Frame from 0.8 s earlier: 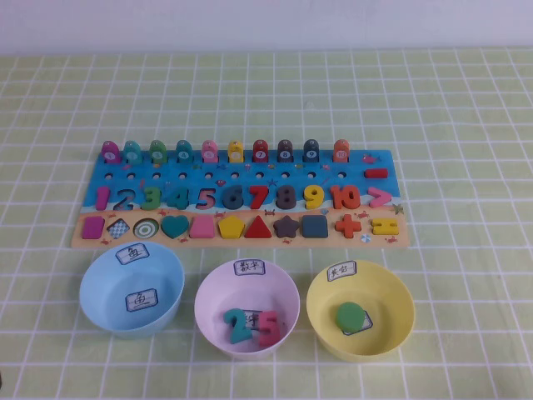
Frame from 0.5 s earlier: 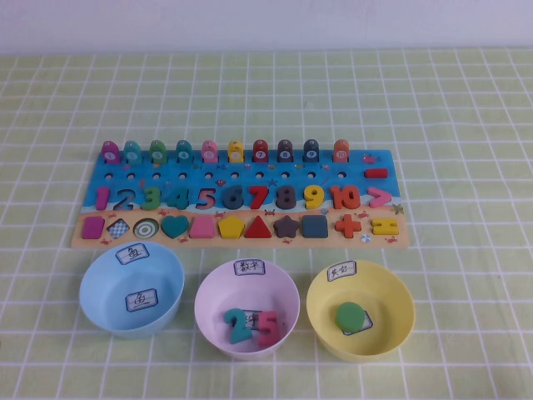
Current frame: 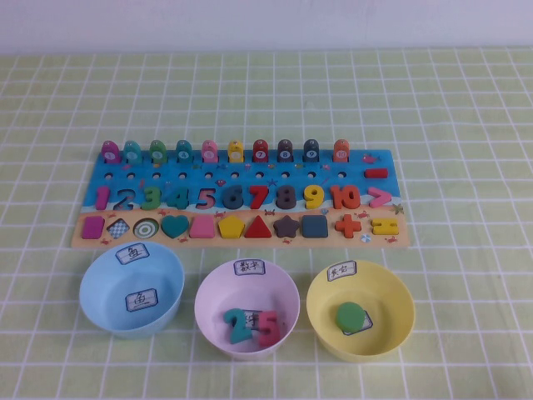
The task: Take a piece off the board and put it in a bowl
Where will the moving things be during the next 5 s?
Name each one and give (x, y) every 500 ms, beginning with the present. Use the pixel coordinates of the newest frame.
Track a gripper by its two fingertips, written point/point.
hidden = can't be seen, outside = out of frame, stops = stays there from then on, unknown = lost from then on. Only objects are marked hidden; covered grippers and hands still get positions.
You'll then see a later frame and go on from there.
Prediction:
robot's left gripper: outside outside outside (41, 129)/(41, 129) (73, 109)/(100, 113) (82, 112)/(112, 117) (71, 129)/(99, 131) (84, 133)/(111, 136) (91, 146)/(117, 148) (96, 146)/(118, 148) (99, 146)/(121, 147)

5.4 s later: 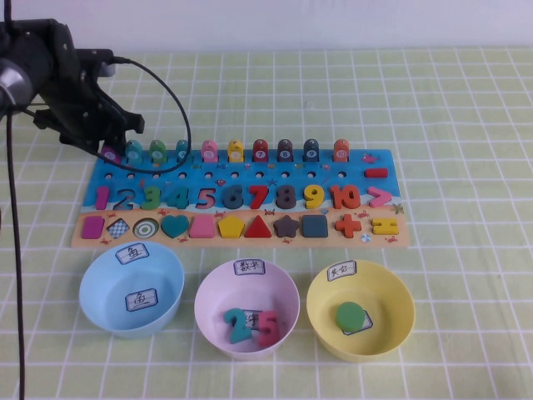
magenta fish piece: (110, 152) (110, 152) (101, 117) (66, 98) hidden hidden hidden hidden (151, 279) stops
robot's left gripper: (99, 148)/(121, 149) (105, 154)/(118, 154) (95, 117)/(108, 118) (58, 95)/(73, 98) (99, 241)/(115, 247) (132, 281)/(147, 286) (129, 273)/(158, 283) (74, 166)/(75, 166) (39, 348)/(39, 348) (19, 365)/(19, 365) (4, 342)/(5, 342)

